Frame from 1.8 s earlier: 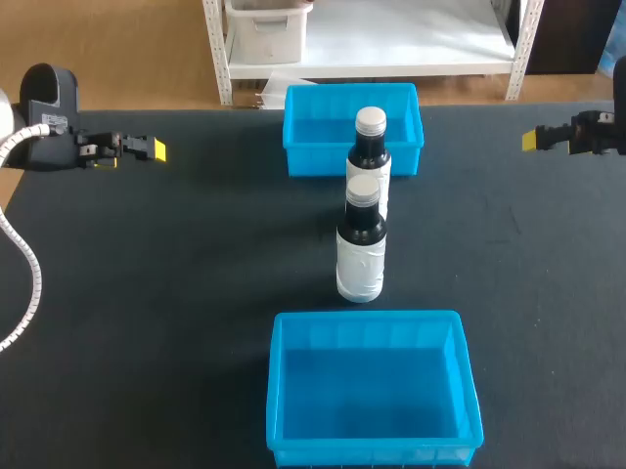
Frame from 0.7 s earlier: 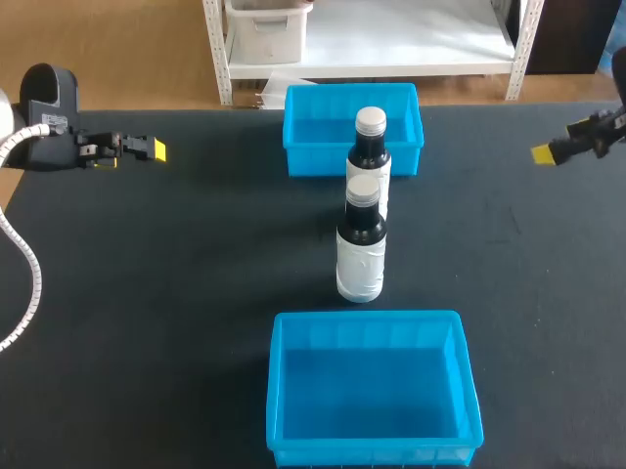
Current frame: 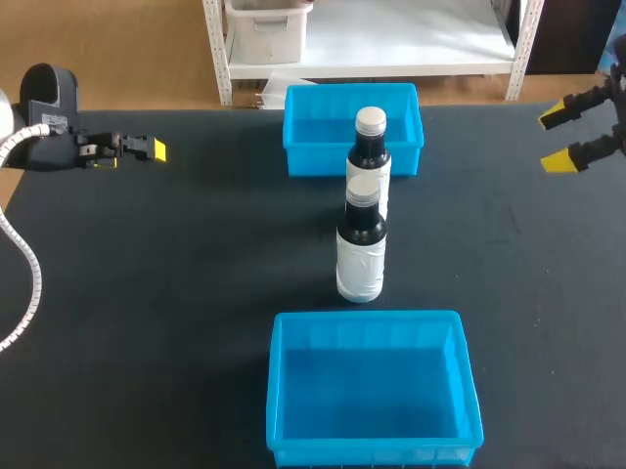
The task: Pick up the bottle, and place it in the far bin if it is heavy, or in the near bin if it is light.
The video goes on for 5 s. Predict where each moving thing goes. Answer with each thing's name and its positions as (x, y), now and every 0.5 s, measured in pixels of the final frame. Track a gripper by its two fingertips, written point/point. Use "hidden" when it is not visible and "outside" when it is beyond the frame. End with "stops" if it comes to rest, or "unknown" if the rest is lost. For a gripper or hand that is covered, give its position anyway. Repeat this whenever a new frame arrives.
dark bottle with white label and cap: (362, 240) (362, 240) (362, 240) (362, 240) (362, 240) (362, 240) (362, 240) (362, 240) (363, 240) (386, 217) (426, 194)
robot's right gripper: (544, 163)/(543, 125) (511, 182)/(502, 139) (448, 218)/(443, 170) (403, 231)/(395, 184) (377, 241)/(372, 196) (357, 239)/(354, 195) (353, 236)/(350, 198) (351, 228)/(349, 204) (351, 225)/(350, 204) (370, 199)/(368, 178) (419, 165)/(420, 143)

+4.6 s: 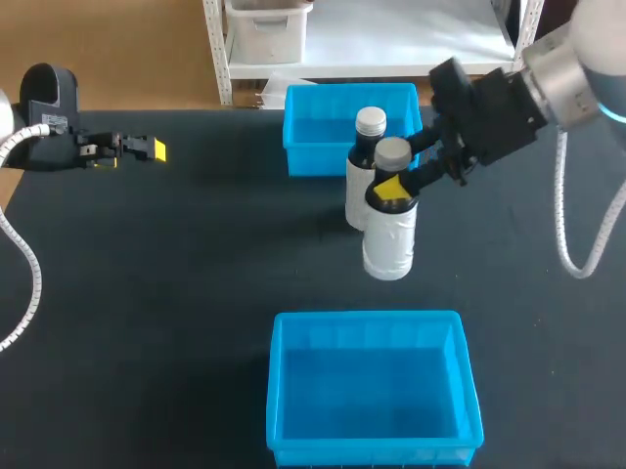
dark bottle with white label and cap: (391, 211) (435, 190) (479, 169) (493, 138) (487, 100) (458, 69) (414, 64) (379, 64) (347, 72) (329, 87) (328, 97)
robot's right gripper: (378, 192)/(376, 171) (431, 161)/(432, 139) (478, 142)/(480, 121) (504, 128)/(507, 108) (490, 82)/(494, 64) (449, 46)/(455, 30) (405, 42)/(411, 27) (367, 45)/(373, 31) (333, 50)/(338, 36) (316, 65)/(322, 52) (314, 77)/(320, 64)

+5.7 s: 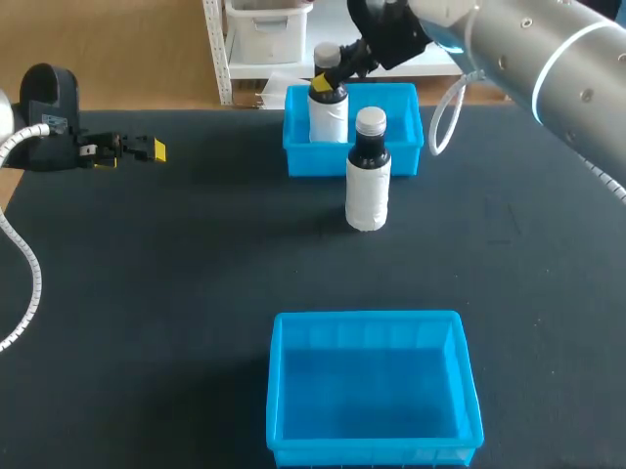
robot's right gripper: (315, 86)/(321, 72) (339, 85)/(351, 59) (406, 80)/(415, 58) (447, 104)/(441, 77) (429, 147)/(415, 115) (404, 157)/(401, 121) (390, 161)/(388, 123) (374, 156)/(371, 121) (366, 162)/(362, 127) (360, 158)/(357, 137) (362, 151)/(360, 134)

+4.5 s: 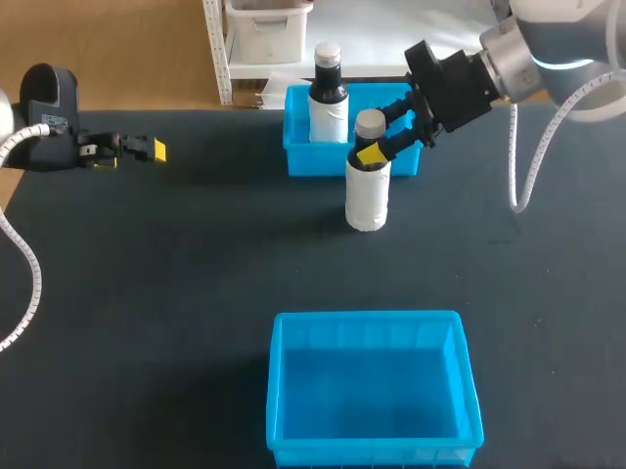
dark bottle with white label and cap: (369, 173) (374, 161) (380, 150) (394, 139) (445, 132) (485, 130) (471, 153) (417, 212) (381, 268) (349, 316) (335, 327)
robot's right gripper: (360, 158)/(357, 137) (362, 151)/(360, 134) (369, 126)/(366, 108) (378, 118)/(376, 98) (434, 102)/(438, 81) (481, 103)/(487, 83) (463, 122)/(467, 99) (395, 195)/(395, 166) (355, 261)/(351, 231) (337, 299)/(330, 270) (321, 312)/(315, 283)

